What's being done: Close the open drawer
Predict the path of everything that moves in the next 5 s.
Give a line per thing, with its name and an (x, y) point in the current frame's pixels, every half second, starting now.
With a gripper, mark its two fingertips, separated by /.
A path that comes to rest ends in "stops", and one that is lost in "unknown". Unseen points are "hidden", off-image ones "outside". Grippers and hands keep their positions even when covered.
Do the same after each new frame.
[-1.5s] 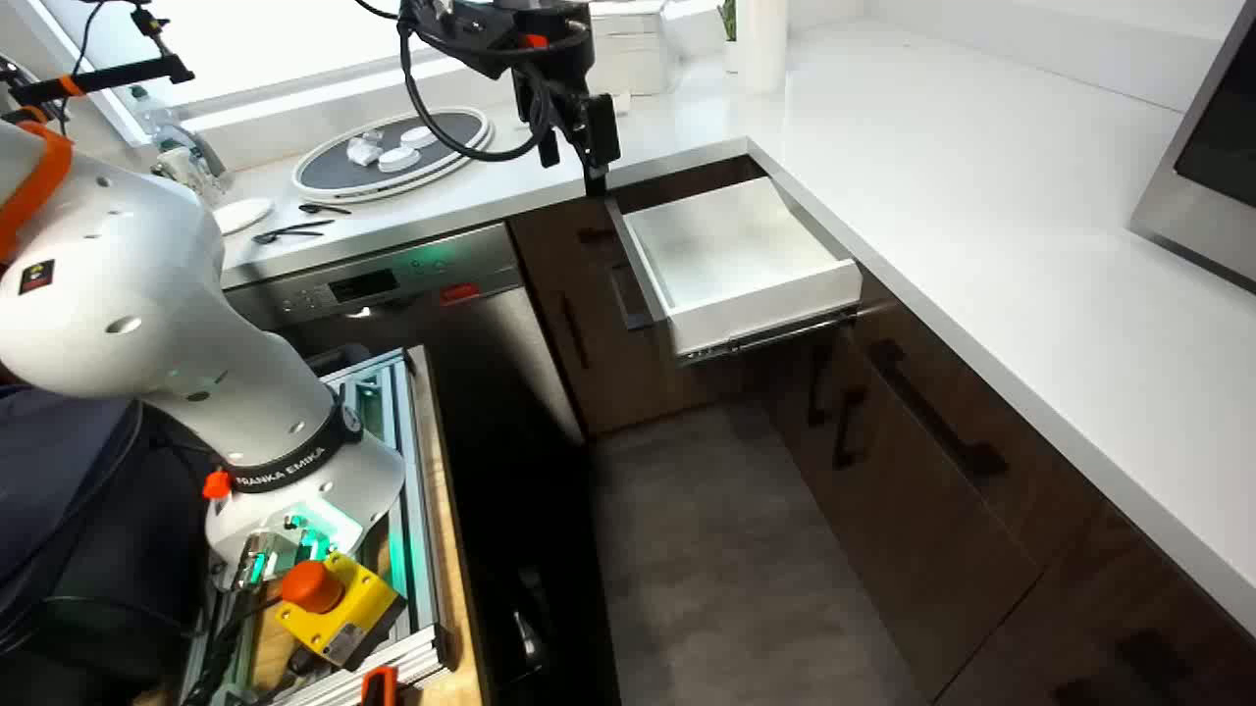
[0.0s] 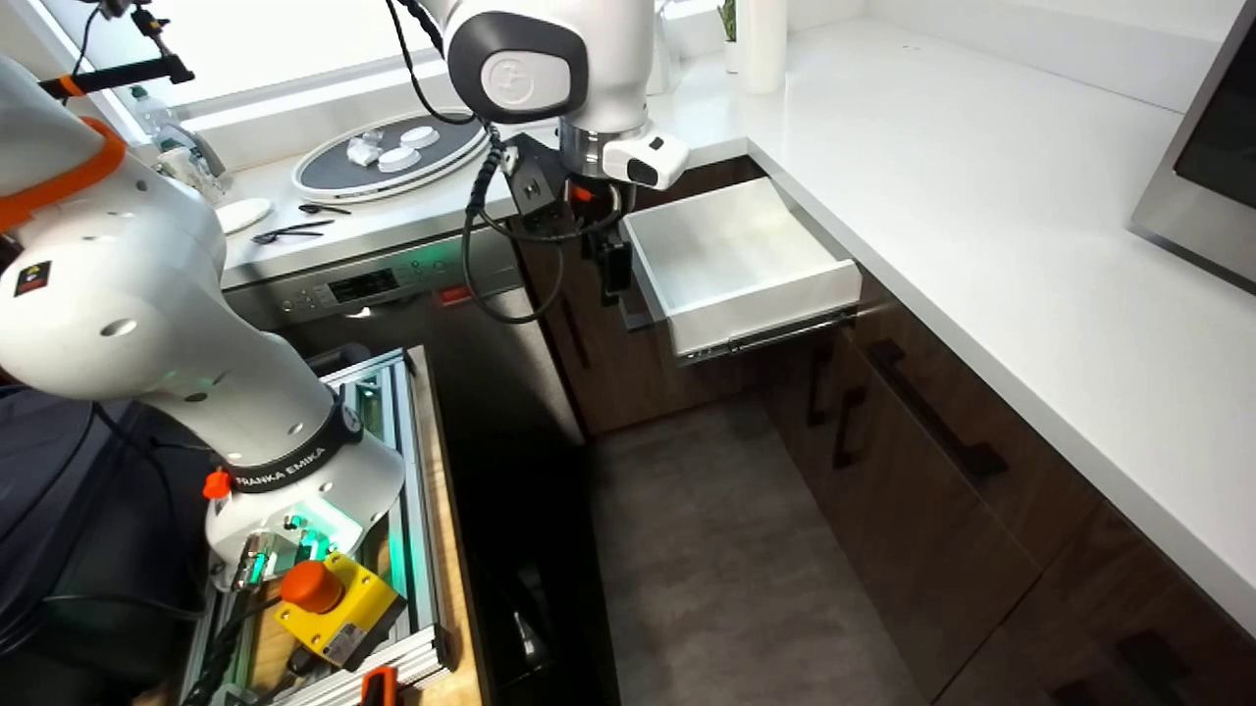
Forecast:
white drawer with dark wood front: (728, 265) (728, 265) (728, 265) (734, 264) (753, 260) (768, 255) (775, 254) (801, 248) (840, 239) (873, 232) (890, 227)
gripper: (610, 303)/(589, 261) (615, 304)/(595, 263) (622, 326)/(611, 302) (639, 316)/(637, 315) (664, 312)/(663, 311) (688, 305)/(688, 305) (692, 305)/(692, 305) (726, 302)/(726, 302) (768, 292)/(768, 292) (807, 281)/(807, 281) (829, 276)/(829, 276)

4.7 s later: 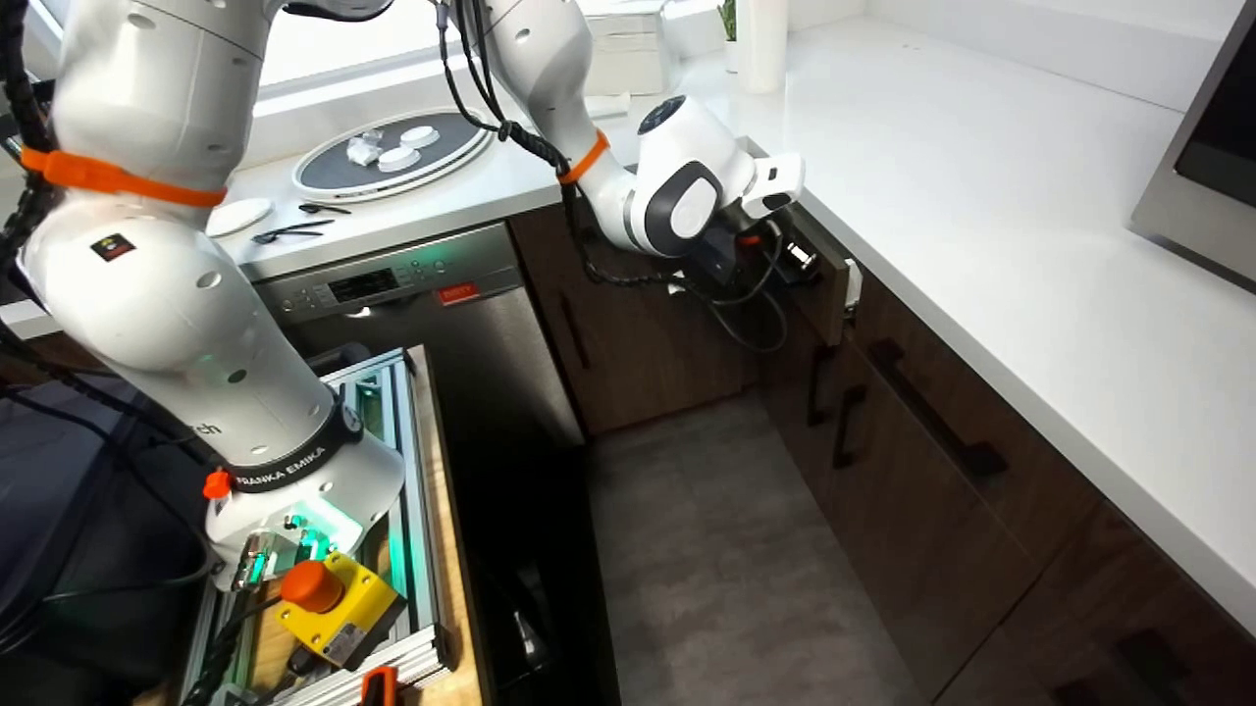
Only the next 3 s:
gripper: (815, 279)/(815, 279) (833, 276)/(833, 275) (840, 274)/(839, 274) (825, 281)/(821, 279) (734, 249)/(718, 239) (675, 183)/(664, 168) (665, 143)/(660, 123)

